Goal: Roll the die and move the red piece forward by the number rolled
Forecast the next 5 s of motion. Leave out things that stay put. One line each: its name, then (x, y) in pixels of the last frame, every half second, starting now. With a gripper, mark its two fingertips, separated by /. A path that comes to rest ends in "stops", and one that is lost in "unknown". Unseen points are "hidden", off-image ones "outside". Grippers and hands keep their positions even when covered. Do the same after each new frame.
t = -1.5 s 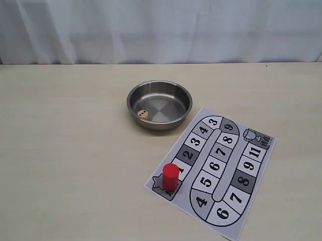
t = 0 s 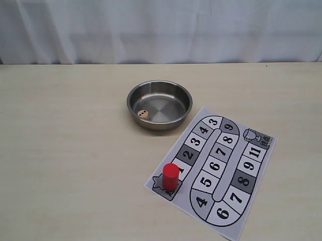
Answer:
wooden die: (143, 115) (143, 115) (143, 115) (143, 115) (143, 115) (143, 115) (143, 115) (143, 115) (143, 115) (143, 115) (147, 110)
robot's right gripper: outside outside (245, 75)/(267, 69) (180, 79)/(200, 76) (147, 78)/(169, 82) (133, 95)/(154, 105) (138, 106)/(158, 117) (138, 106)/(157, 118) (137, 108)/(155, 121) (140, 109)/(151, 117) (144, 103)/(156, 109)

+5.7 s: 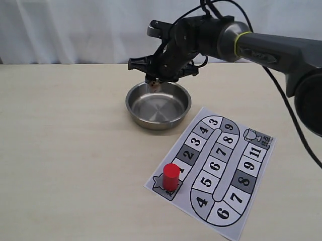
wooden die: (154, 86) (192, 97) (229, 107) (267, 118) (152, 136) (109, 145) (104, 146) stops
robot's right gripper: (148, 80)/(161, 82) (185, 93)/(199, 89) (259, 108)/(275, 105) (258, 111)/(274, 109) (207, 106)/(236, 109) (214, 103)/(234, 104) (180, 115)/(181, 114) (123, 130)/(125, 129) (113, 146)/(114, 144) (113, 155)/(115, 154) (114, 151)/(115, 150)

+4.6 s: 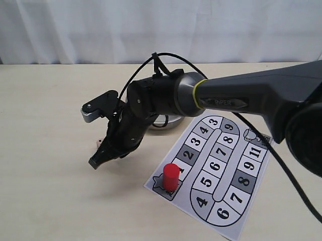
red cylindrical game piece: (171, 177) (171, 177) (171, 177) (171, 177) (171, 177) (171, 177) (171, 177) (173, 171) (176, 162) (179, 153) (182, 156)
robot's right gripper: (113, 155)/(114, 154) (114, 151)/(116, 150) (115, 153)/(117, 152) (116, 153)/(118, 152) (161, 135)/(162, 134) (155, 172)/(180, 149) (156, 187)/(180, 163) (157, 186)/(178, 165) (162, 181)/(174, 169) (171, 157)/(183, 146) (175, 163)/(187, 152)

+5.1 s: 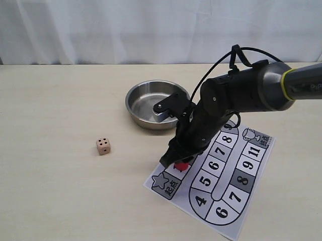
red cylindrical game piece: (182, 158) (183, 141) (188, 139) (193, 136) (197, 133) (201, 127) (203, 124) stops
robot's right gripper: (174, 162)/(187, 152) (175, 145)/(187, 134) (175, 149)/(187, 139) (186, 123)/(199, 115) (189, 136)/(202, 129) (196, 120)/(210, 114) (195, 129)/(212, 123) (205, 111)/(216, 108) (277, 111)/(279, 111) (294, 100)/(296, 100) outside

